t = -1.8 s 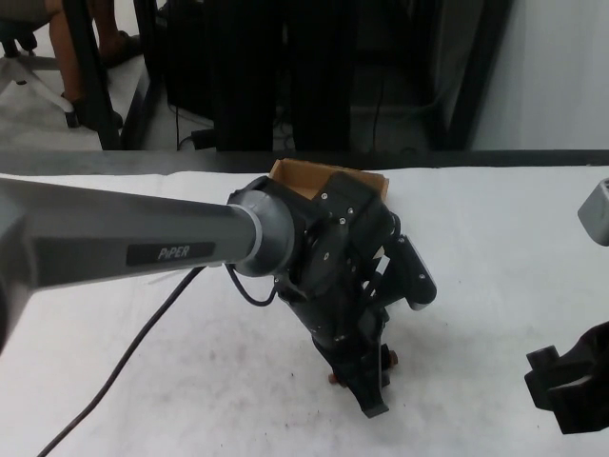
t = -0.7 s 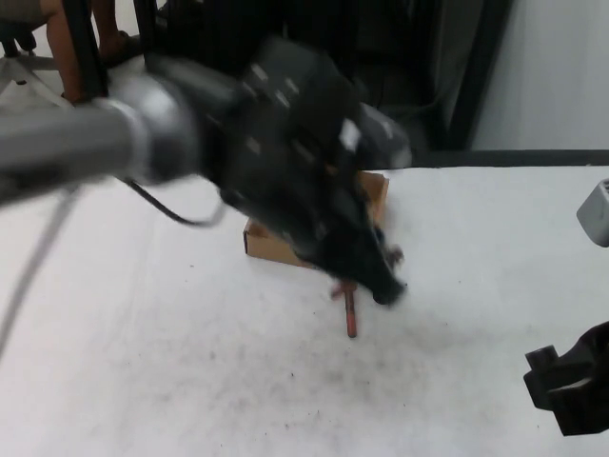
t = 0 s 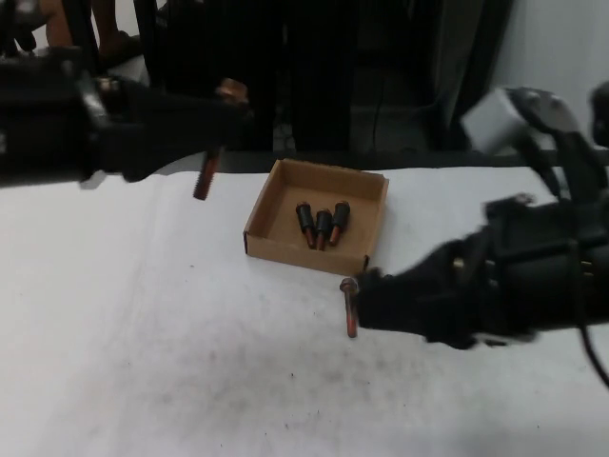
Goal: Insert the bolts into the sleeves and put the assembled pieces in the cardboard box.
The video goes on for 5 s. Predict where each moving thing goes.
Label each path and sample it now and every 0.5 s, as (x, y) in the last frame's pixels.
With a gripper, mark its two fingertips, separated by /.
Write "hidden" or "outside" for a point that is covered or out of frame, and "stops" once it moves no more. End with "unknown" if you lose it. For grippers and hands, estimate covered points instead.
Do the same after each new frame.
copper bolt: (218, 139) (195, 131) (201, 136) (208, 139) (213, 141) (219, 142) (220, 142) (220, 144) (224, 150) (232, 182) (249, 217)
black sleeve: (373, 290) (254, 275) (233, 252) (217, 234) (217, 233) (217, 233) (216, 222) (219, 207) (228, 195) (239, 209) (249, 212)
robot's left gripper: (219, 123)/(225, 125) (197, 115)/(201, 114) (197, 111)/(200, 110) (233, 133)/(236, 132) (223, 127)/(227, 126) (224, 128)/(227, 127) (224, 128)/(227, 127) (224, 128)/(228, 127) (224, 130)/(228, 129) (233, 178)/(237, 178) (229, 197)/(246, 198)
robot's right gripper: (353, 307)/(372, 299) (236, 292)/(254, 284) (211, 261)/(229, 253) (206, 252)/(223, 245) (205, 253)/(222, 246) (206, 252)/(223, 245) (209, 243)/(227, 236) (207, 222)/(226, 216) (226, 202)/(244, 197) (236, 230)/(252, 222) (241, 224)/(257, 216)

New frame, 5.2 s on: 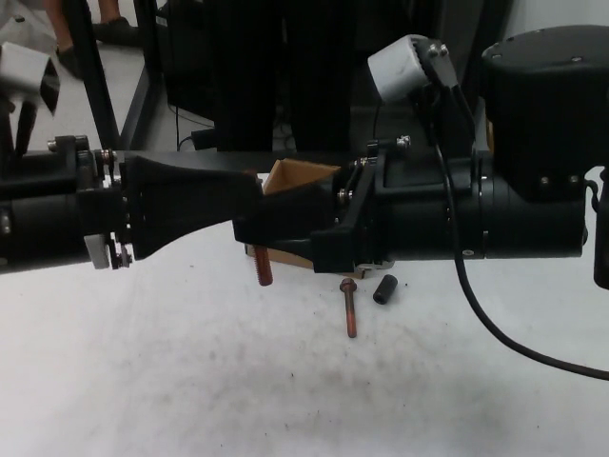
copper bolt: (257, 228) (293, 242) (297, 204) (295, 200) (297, 228) stops
black sleeve: (253, 207) (290, 224) (294, 193) (293, 193) (294, 223) stops
assembled bolt and sleeve: hidden hidden (323, 230) (327, 230) (334, 230) stops
assembled bolt and sleeve: hidden hidden (339, 223) (342, 223) (348, 224) stops
robot's left gripper: (229, 198)/(246, 197) (202, 148)/(213, 145) (63, 209)/(91, 202) (17, 290)/(59, 281) (17, 288)/(60, 283) (4, 286)/(50, 280) (8, 292)/(55, 283) (11, 296)/(58, 286) stops
robot's right gripper: (242, 223)/(258, 216) (275, 252)/(291, 243) (296, 176)/(312, 177) (292, 212)/(308, 213) (289, 219)/(318, 218) (310, 194)/(339, 192) (357, 204)/(390, 195) (474, 359)/(514, 348) (443, 310)/(481, 311) (399, 267)/(426, 275) (383, 274)/(409, 284)

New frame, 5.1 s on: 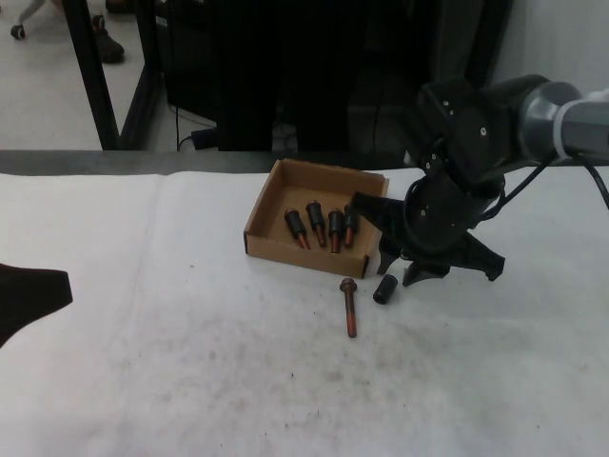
black sleeve: (385, 289) (385, 289) (386, 290) (386, 290) (439, 287) (505, 282) (570, 278) hidden hidden hidden hidden
robot's left gripper: (11, 296)/(58, 286) (10, 282)/(57, 272) (10, 281)/(56, 271) (10, 281)/(56, 271) (12, 281)/(58, 272) (68, 293)/(118, 289) (278, 316)/(330, 310) (339, 277)/(386, 274) (335, 311)/(377, 310) (341, 310)/(383, 310) (325, 296)/(364, 294)
robot's right gripper: (385, 273)/(410, 284) (383, 284)/(408, 297) (374, 296)/(398, 308) (374, 297)/(398, 309) (374, 301)/(393, 307) (422, 265)/(444, 262) (579, 295)/(605, 289) outside stops

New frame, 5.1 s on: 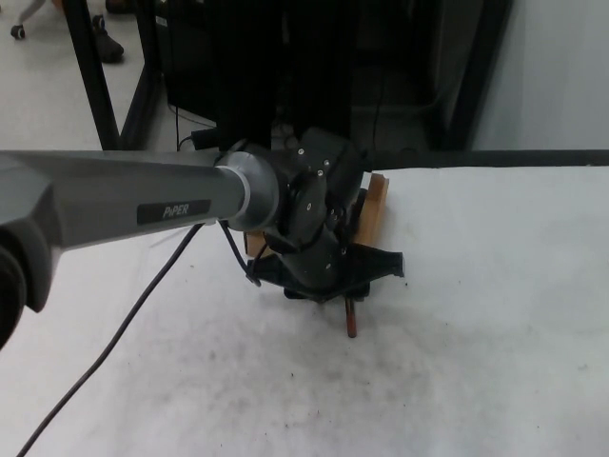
copper bolt: (350, 308) (350, 308) (350, 308) (349, 308) (354, 304) (363, 233) (355, 176) (312, 141) (268, 113) (250, 105) (253, 104)
black sleeve: hidden (607, 268) (607, 265) hidden hidden (607, 266) (543, 253) (385, 252) (294, 246) (281, 219) (279, 204)
robot's left gripper: (326, 296)/(365, 295) (324, 299)/(363, 300) (330, 303)/(368, 304) (347, 311)/(362, 311) (355, 312)/(365, 311) (377, 204)/(388, 203) (350, 169)/(361, 167) (289, 129)/(294, 126) (290, 131)/(294, 128) (221, 96)/(225, 92) (254, 109)/(258, 105)
robot's right gripper: outside outside outside outside outside outside (562, 268)/(581, 260) (380, 277)/(395, 264) (273, 268)/(291, 256) (277, 241)/(295, 230) (273, 229)/(291, 217)

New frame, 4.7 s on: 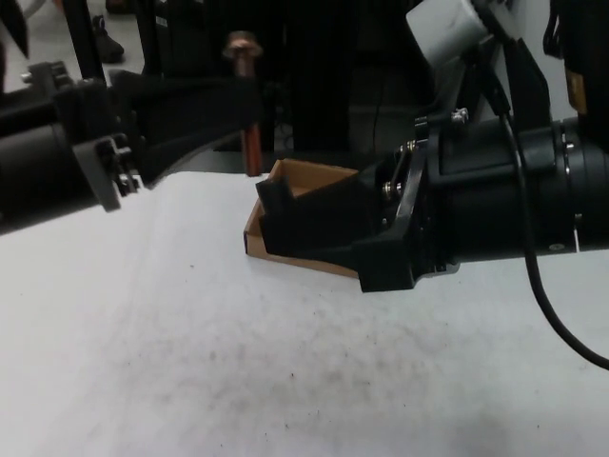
copper bolt: (247, 104) (256, 105) (255, 103) (260, 105) (271, 111) (271, 118) (284, 165) (299, 209) (314, 253) (324, 251) (307, 177)
black sleeve: (279, 206) (279, 203) (278, 201) (278, 200) (280, 197) (285, 189) (294, 207) (301, 222) (308, 238) (316, 229) (305, 169)
robot's left gripper: (240, 105)/(244, 101) (254, 109)/(257, 105) (253, 108)/(257, 104) (253, 110)/(257, 105) (272, 118)/(276, 114) (271, 131)/(276, 128) (276, 171)/(282, 170) (271, 178)/(289, 179) (242, 124)/(265, 119) (124, 203)/(150, 198) (14, 336)/(51, 329)
robot's right gripper: (272, 229)/(290, 218) (272, 227)/(290, 216) (271, 226)/(290, 215) (272, 225)/(291, 214) (273, 221)/(291, 211) (280, 210)/(301, 201) (289, 227)/(309, 217) (294, 237)/(314, 225) (297, 247)/(316, 236) (316, 256)/(336, 246) (297, 175)/(314, 176)

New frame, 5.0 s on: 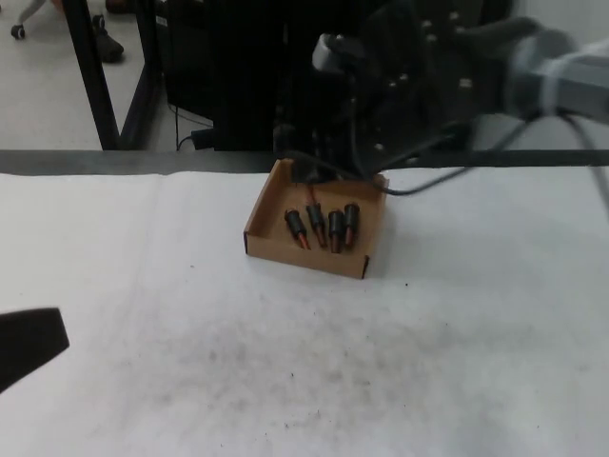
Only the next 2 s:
copper bolt: (297, 228) (295, 229) (282, 230) stops
black sleeve: (295, 223) (292, 224) (280, 228) stops
copper bolt: (307, 177) (299, 224) (307, 229) stops
black sleeve: (305, 169) (298, 218) (305, 223) stops
robot's left gripper: (14, 336)/(51, 329) (11, 346)/(49, 339) (11, 347)/(49, 340) (6, 351)/(50, 356) (64, 424)/(103, 431)
robot's right gripper: (297, 175)/(314, 176) (293, 223)/(312, 225) (296, 198)/(327, 200) (364, 130)/(404, 124) (498, 268)/(552, 254)

